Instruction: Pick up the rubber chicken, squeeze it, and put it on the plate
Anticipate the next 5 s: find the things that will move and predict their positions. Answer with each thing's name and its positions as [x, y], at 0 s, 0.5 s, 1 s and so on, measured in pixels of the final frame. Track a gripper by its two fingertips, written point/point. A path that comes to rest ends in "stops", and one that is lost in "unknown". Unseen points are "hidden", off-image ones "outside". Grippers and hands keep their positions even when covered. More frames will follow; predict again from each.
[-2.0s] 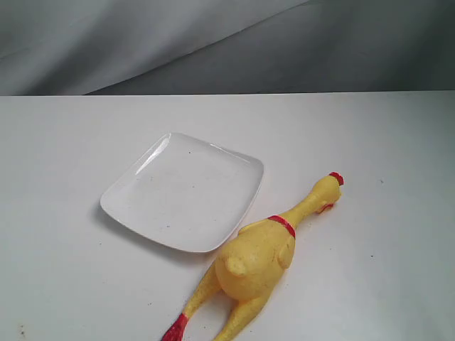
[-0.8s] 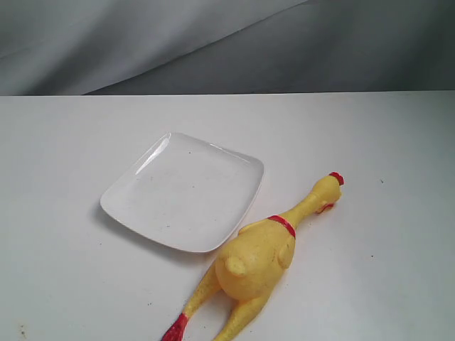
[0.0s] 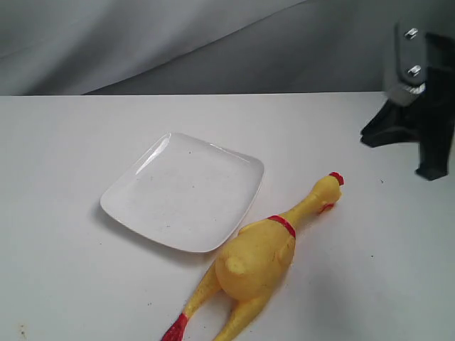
yellow rubber chicken: [257, 257] [257, 257] [252, 252] [249, 233] [221, 158] [199, 106] [205, 140] [214, 160] [205, 182] [188, 214] [196, 202]
robot's left gripper: outside outside outside outside outside outside outside outside/[17, 195] [101, 113]/[114, 190] [104, 105]/[117, 182] [120, 148]/[129, 225]
robot's right gripper: [369, 140]/[369, 137] [308, 212]/[301, 178] [304, 221]/[300, 207] [322, 210]/[320, 203] [312, 139]/[314, 131] [304, 129]/[306, 122] [294, 172]/[297, 166] [279, 207]/[281, 203] [269, 211]/[272, 207] [239, 261]/[242, 256] [247, 238]/[250, 233]

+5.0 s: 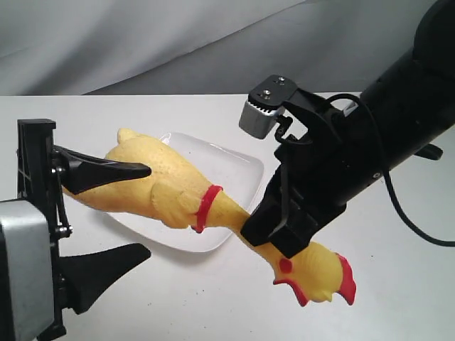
yellow rubber chicken: [196, 202] [196, 214] [195, 216] [193, 212] [186, 216] [186, 216] [185, 212] [185, 207] [187, 212] [184, 214] [183, 213]
robot's left gripper: [120, 148]/[129, 225] [122, 157]/[122, 223] [119, 173]/[119, 202] [114, 170]/[114, 195] [105, 147]/[112, 207] [106, 154]/[111, 201] [99, 130]/[111, 212] [106, 141]/[116, 207] [114, 166]/[117, 198] [99, 134]/[112, 215] [100, 146]/[109, 203]
robot's right gripper: [247, 238]/[250, 233] [239, 253]/[241, 248] [234, 250]/[236, 245] [231, 247]/[233, 242] [230, 249]/[233, 244] [230, 249]/[233, 244] [230, 247]/[232, 242] stops

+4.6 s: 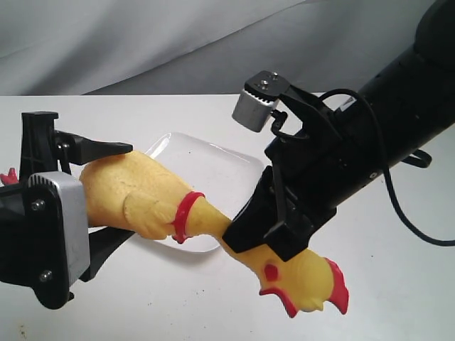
yellow rubber chicken: [183, 215] [182, 213] [181, 210] [180, 208] [179, 202] [175, 190] [175, 184] [176, 180] [178, 177] stops
robot's left gripper: [99, 137]/[111, 212] [103, 147]/[112, 204] [104, 149]/[113, 204] [95, 132]/[115, 216] [129, 168]/[136, 211] [121, 162]/[128, 203] outside/[58, 145] outside outside outside outside
robot's right gripper: [229, 244]/[231, 240] [229, 246]/[231, 241] [232, 248]/[234, 243] [228, 240]/[230, 235] [227, 230]/[230, 226] [222, 224]/[225, 219] [221, 176]/[225, 172] [225, 191]/[227, 187] [212, 208]/[229, 183] outside outside

